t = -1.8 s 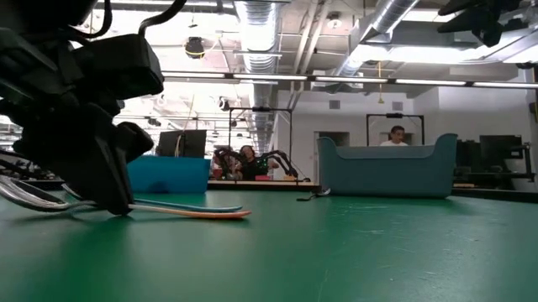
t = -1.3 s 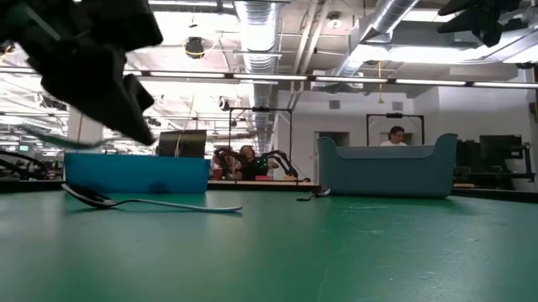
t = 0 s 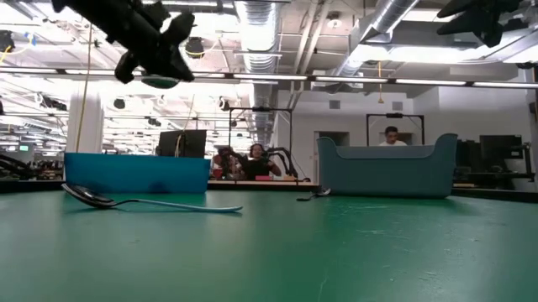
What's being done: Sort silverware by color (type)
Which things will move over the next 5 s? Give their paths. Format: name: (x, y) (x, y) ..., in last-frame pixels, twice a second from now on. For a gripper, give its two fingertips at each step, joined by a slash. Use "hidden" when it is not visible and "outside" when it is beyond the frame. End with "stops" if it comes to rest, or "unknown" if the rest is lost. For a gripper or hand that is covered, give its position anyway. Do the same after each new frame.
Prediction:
orange-handled spoon: (164, 81) (128, 122) (136, 150) hidden hidden hidden hidden hidden hidden hidden hidden
robot's left gripper: (193, 77)/(193, 77) (148, 122)/(148, 122) (157, 149)/(157, 149) (153, 180)/(153, 180) (151, 175)/(153, 178) (181, 139)/(184, 143) (252, 59)/(255, 55) outside outside outside outside
robot's right gripper: (436, 14)/(437, 31) (436, 16)/(437, 32) (435, 16)/(437, 32) (435, 16)/(437, 32) (436, 16)/(437, 32) (436, 16)/(437, 31) (436, 16)/(436, 31) (435, 18)/(436, 33) (426, 20)/(428, 35) (361, 42)/(363, 55) (322, 114)/(333, 124)

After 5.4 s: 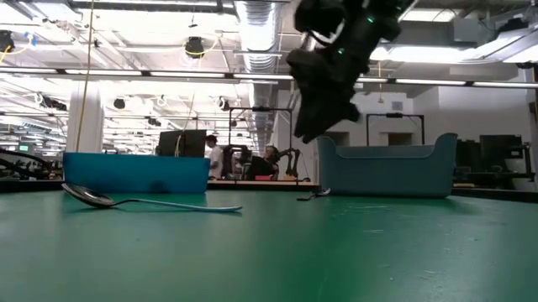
dark metal fork: (314, 195) (314, 195) (314, 195) (314, 195) (313, 195) (309, 196) (298, 196) (288, 197) (282, 198) stops
robot's right gripper: (294, 134)/(303, 141) (322, 152)/(311, 149) (332, 186)/(314, 179) (325, 188)/(306, 183) (323, 193)/(307, 189) (323, 200)/(313, 197) (310, 199)/(310, 199) (276, 183)/(276, 183) (259, 148)/(260, 149) (264, 164)/(264, 165) (279, 191)/(277, 188)

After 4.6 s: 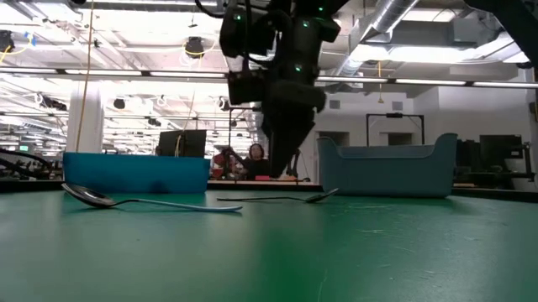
dark metal fork: (282, 198) (282, 198) (282, 198) (281, 197) (288, 151) (317, 132) (351, 122) (382, 121) (385, 136) (387, 149) (388, 156)
robot's right gripper: (273, 175)/(271, 174) (282, 196)/(280, 193) (278, 204)/(278, 201) (282, 203)/(282, 203) (281, 160)/(281, 160) (304, 91)/(304, 91) (353, 82)/(353, 82) (373, 117)/(373, 117) (376, 142)/(376, 142) (382, 153)/(382, 153) (383, 155)/(385, 155)

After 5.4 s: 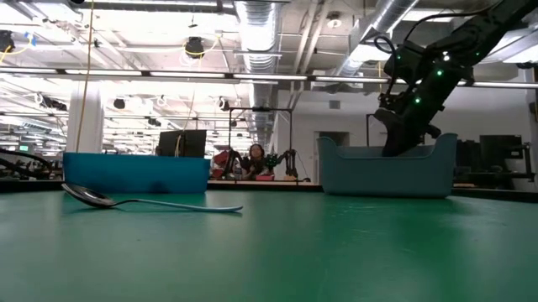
blue-handled spoon: (145, 201) (145, 201) (145, 201) (145, 201) (145, 201) (148, 196) (165, 168) hidden hidden hidden hidden
robot's left gripper: outside outside (175, 38)/(171, 27) (144, 96)/(135, 86) (144, 151)/(130, 149) (144, 217)/(131, 220) (145, 213)/(145, 213) (219, 46)/(219, 46) outside outside outside
robot's right gripper: (382, 155)/(387, 156) (367, 95)/(371, 97) (377, 35)/(380, 40) (377, 26)/(377, 33) (366, 49)/(366, 55) (366, 52)/(366, 59) (359, 30)/(358, 39) outside outside outside outside

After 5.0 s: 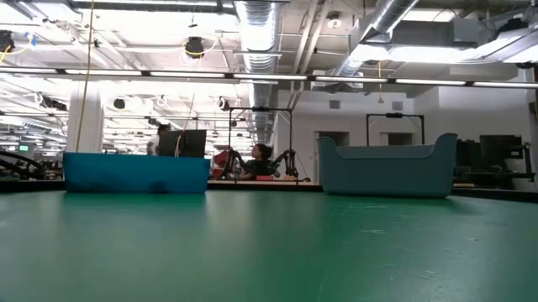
robot's right gripper: outside outside outside outside outside outside (536, 21)/(531, 23) outside outside outside outside

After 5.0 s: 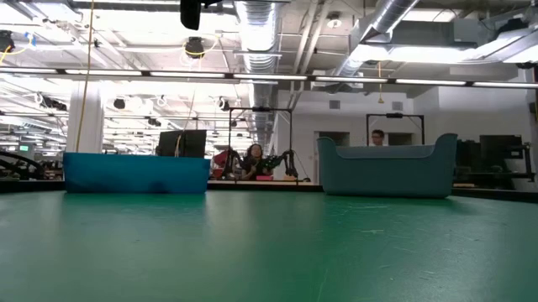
robot's left gripper: outside outside outside outside outside outside outside outside outside (125, 7)/outside (133, 29)/(127, 18)
robot's right gripper: outside outside outside outside outside outside outside outside/(490, 2) outside/(480, 9) (491, 6)/(471, 21) (462, 50)/(448, 61)

